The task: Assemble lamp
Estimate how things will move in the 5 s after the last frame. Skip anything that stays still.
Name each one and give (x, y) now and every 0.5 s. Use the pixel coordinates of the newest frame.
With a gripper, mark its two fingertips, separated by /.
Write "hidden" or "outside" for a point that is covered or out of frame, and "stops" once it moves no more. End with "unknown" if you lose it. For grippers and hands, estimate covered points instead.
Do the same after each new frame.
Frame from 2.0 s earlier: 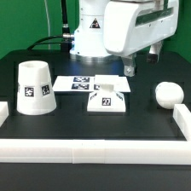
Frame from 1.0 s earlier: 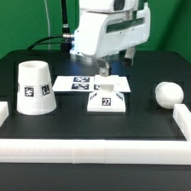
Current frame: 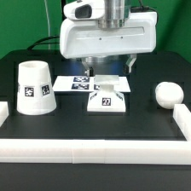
white lamp base: (106, 96) (106, 96) (106, 96) (106, 96) (106, 96) (109, 98) (122, 107) (144, 120) (161, 127) (164, 131) (164, 131)
gripper: (92, 76)/(123, 73) (94, 75)/(126, 75) (89, 82)/(120, 81) (93, 86)/(118, 86) (94, 86)/(118, 86) (96, 87)/(120, 86) (108, 96)/(134, 95) (127, 110)/(156, 108) (148, 118)/(179, 116) (146, 119)/(183, 116) (143, 107)/(182, 104)

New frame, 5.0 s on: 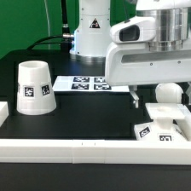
white lamp bulb: (170, 95) (170, 95) (170, 95) (170, 95) (170, 95) (170, 95) (170, 95) (170, 95) (169, 95) (167, 94) (168, 67)
gripper: (143, 107)/(182, 104) (155, 86)/(189, 83) (165, 85)/outside (159, 84)/outside (157, 83)/(189, 82) (155, 85)/(187, 84) (154, 92)/(185, 91) (154, 97)/(185, 96) (154, 100)/(180, 99) (154, 100)/(179, 99) (152, 73)/(179, 70)

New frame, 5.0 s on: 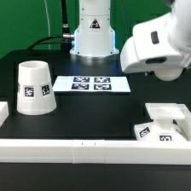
white lamp bulb: (168, 67) (172, 73) (169, 56) (166, 55) (164, 64) (164, 61) (158, 53) (163, 56) (166, 59) (168, 64) (170, 71)
gripper: (152, 73)/(179, 70) (157, 81)/(184, 77) (154, 65)/(183, 60) (151, 59)/(181, 55) (151, 64)/(181, 61) (151, 62)/(182, 60) (144, 52)/(174, 51) (144, 54)/(176, 54) (150, 57)/(183, 56) (152, 65)/(184, 63) (156, 72)/(187, 70)

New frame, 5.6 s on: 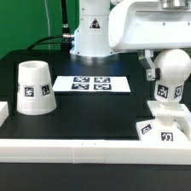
white lamp bulb: (172, 79) (171, 79) (170, 79) stops
gripper: (159, 79)/(189, 77) (158, 78)/(188, 77) (158, 78)/(188, 77) (155, 73)/(189, 72) (153, 59)/(189, 58) (157, 66)/outside (152, 72)/(187, 66) (154, 71)/(183, 67) (153, 70)/(185, 67) (150, 68)/(187, 70) (156, 67)/(188, 72)

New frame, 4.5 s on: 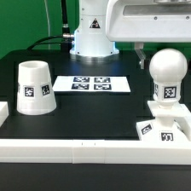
gripper: (150, 68)/(187, 70) (156, 67)/(188, 72) (161, 67)/(187, 73) (153, 67)/outside (153, 69)/outside (152, 71)/outside (155, 72)/(186, 66) (159, 73)/(178, 65) (174, 79)/(171, 68) (181, 81)/(166, 69) (178, 79)/(167, 70)

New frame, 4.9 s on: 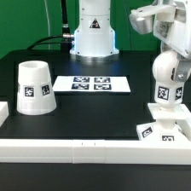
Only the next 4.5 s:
white lamp base: (167, 131) (163, 130) (162, 130) (162, 129) (162, 129) (165, 129) stops
white lamp bulb: (170, 81) (167, 81) (166, 81) (165, 81) (166, 81) (168, 82) (170, 82) (170, 83) (171, 82) (172, 82)
gripper: (178, 79)/(167, 70) (167, 79)/(169, 69) (153, 80)/(174, 70) (150, 78)/(179, 72) (149, 76)/(184, 74) (150, 74)/(187, 77) (156, 72)/(187, 80) (160, 72)/(185, 81) (165, 71)/(185, 81) (158, 68)/outside

